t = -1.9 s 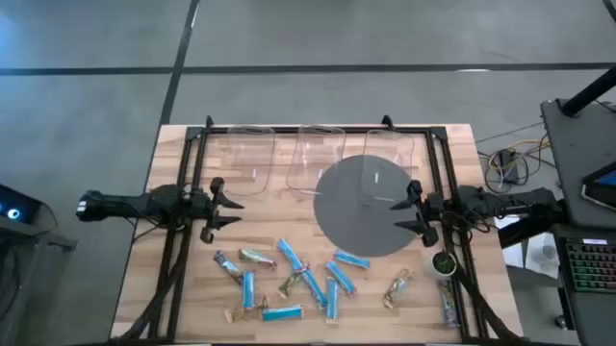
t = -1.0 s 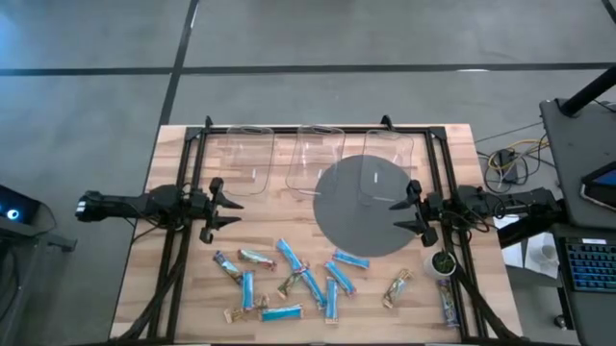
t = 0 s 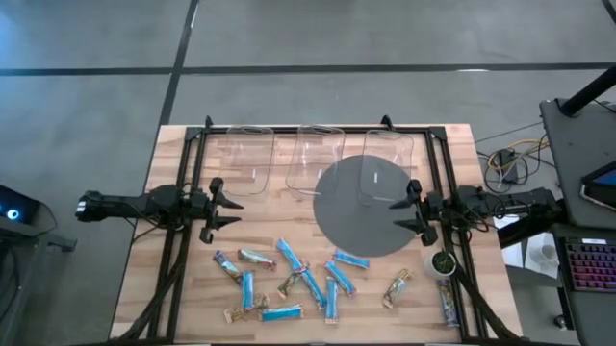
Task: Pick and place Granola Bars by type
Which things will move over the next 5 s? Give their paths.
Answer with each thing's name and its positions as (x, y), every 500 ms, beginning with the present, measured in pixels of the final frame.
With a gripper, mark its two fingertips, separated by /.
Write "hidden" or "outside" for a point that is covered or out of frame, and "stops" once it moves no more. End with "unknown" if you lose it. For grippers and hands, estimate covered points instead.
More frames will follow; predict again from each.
robot's right gripper: (393, 222)/(389, 209) (392, 205)/(388, 206) (389, 226)/(388, 229) (389, 275)/(398, 269) (419, 309)/(427, 298) (439, 309)/(454, 307) (444, 307)/(458, 303) (453, 315)/(459, 303) (460, 320)/(462, 305) (450, 325)/(449, 310) (455, 320)/(455, 305)

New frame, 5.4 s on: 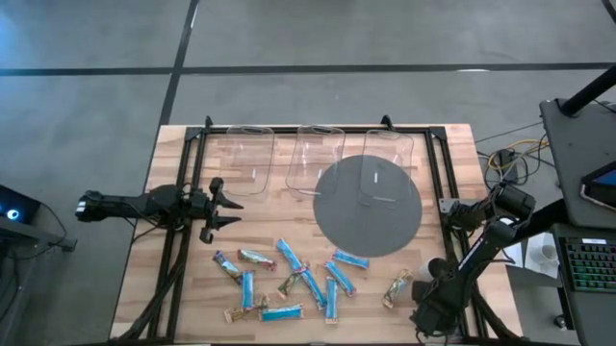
blue granola bar with purple end: hidden hidden hidden hidden hidden hidden (419, 308) (413, 310) (412, 310) hidden (394, 293)
robot's right gripper: (448, 308)/(449, 293) (447, 295)/(449, 281) (462, 327)/(459, 311) (458, 330)/(456, 314) (458, 324)/(456, 309) (455, 329)/(452, 314) (419, 325)/(418, 310) (414, 327)/(422, 317) (404, 317)/(419, 310) (414, 314)/(418, 312) (392, 306)/(394, 305)

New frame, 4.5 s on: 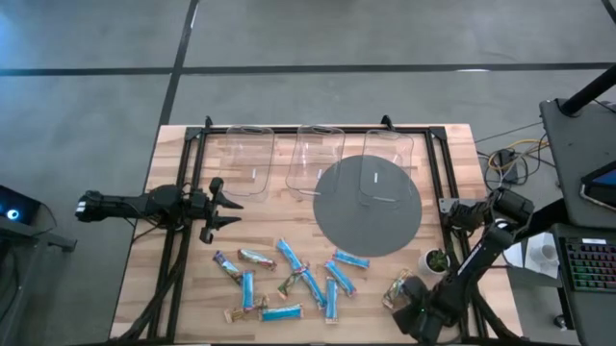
blue granola bar with purple end: hidden (394, 293) (354, 212) (350, 215) hidden hidden (350, 215) (350, 216) (350, 217) (350, 217) hidden
robot's right gripper: (414, 314)/(418, 312) (392, 306)/(394, 305) (387, 189)/(391, 188) (363, 197)/(366, 195) (352, 236)/(358, 224) (346, 224)/(352, 210) (346, 219)/(350, 204) (351, 221)/(354, 207) (355, 227)/(357, 217) (351, 218)/(351, 218) (361, 176)/(362, 175)

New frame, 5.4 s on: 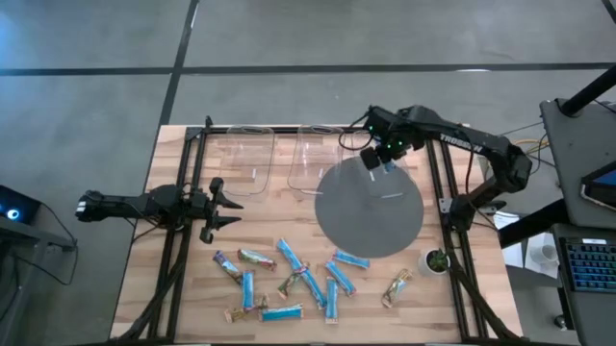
blue granola bar with purple end: (384, 159) hidden hidden hidden (378, 177) (382, 175) stops
clear plastic container: (380, 163) (380, 163) (380, 163) (380, 163) (381, 163) (387, 161) (393, 160) stops
robot's right gripper: (383, 159)/(385, 159) (377, 178)/(386, 172) (365, 190)/(372, 181) (353, 179)/(354, 179) (352, 175)/(352, 175) (361, 161)/(361, 161) (349, 173)/(349, 173) (357, 215)/(357, 211) (363, 260)/(362, 244) (352, 268)/(354, 252) (352, 267)/(354, 258)

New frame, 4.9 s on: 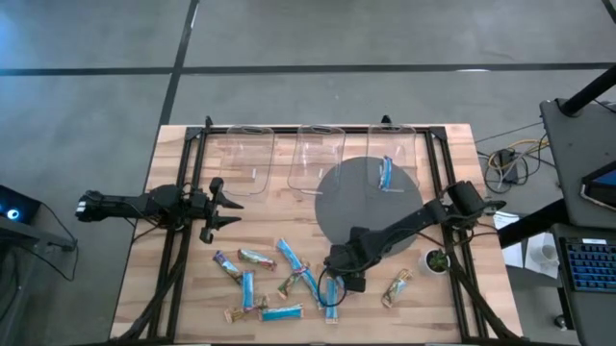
robot's left gripper: (243, 209)/(241, 218) (243, 209)/(241, 218) (243, 209)/(241, 218) (243, 209)/(241, 218) (243, 209)/(241, 218) (243, 209)/(241, 218) (243, 209)/(241, 218) (243, 209)/(241, 218) (241, 207)/(239, 215) (210, 155)/(205, 156) (225, 156)/(223, 158)
robot's right gripper: (352, 269)/(354, 257) (347, 255)/(347, 254) (316, 168)/(317, 167) (312, 163)/(320, 160) (321, 157)/(329, 150) (322, 154)/(331, 146) (322, 154)/(331, 147) (322, 154)/(331, 147) (322, 156)/(331, 149) (321, 157)/(330, 150) (323, 152)/(331, 145)

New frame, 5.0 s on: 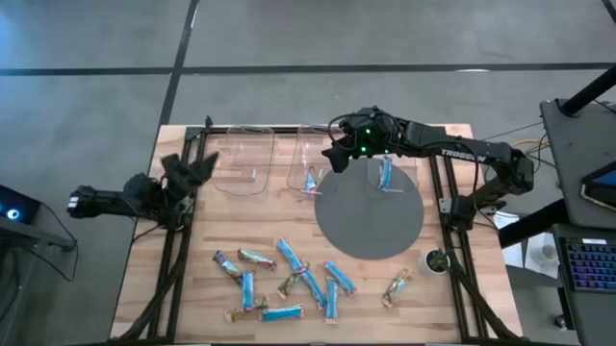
robot's left gripper: (225, 156)/(223, 158) (233, 182)/(236, 188) (233, 202)/(235, 210) (225, 217)/(224, 225) (227, 213)/(226, 222) (228, 214)/(227, 222) (228, 216)/(227, 224) (228, 219)/(227, 227) (232, 229)/(233, 237) (234, 266)/(234, 275) (235, 306)/(235, 316)
robot's right gripper: (323, 152)/(331, 145) (323, 149)/(332, 143) (328, 158)/(337, 152) (331, 163)/(340, 157) (332, 161)/(342, 154) (333, 158)/(343, 152) (333, 159)/(343, 153) (329, 170)/(339, 164) (327, 191)/(336, 184) (332, 210)/(340, 200) (333, 214)/(340, 204)

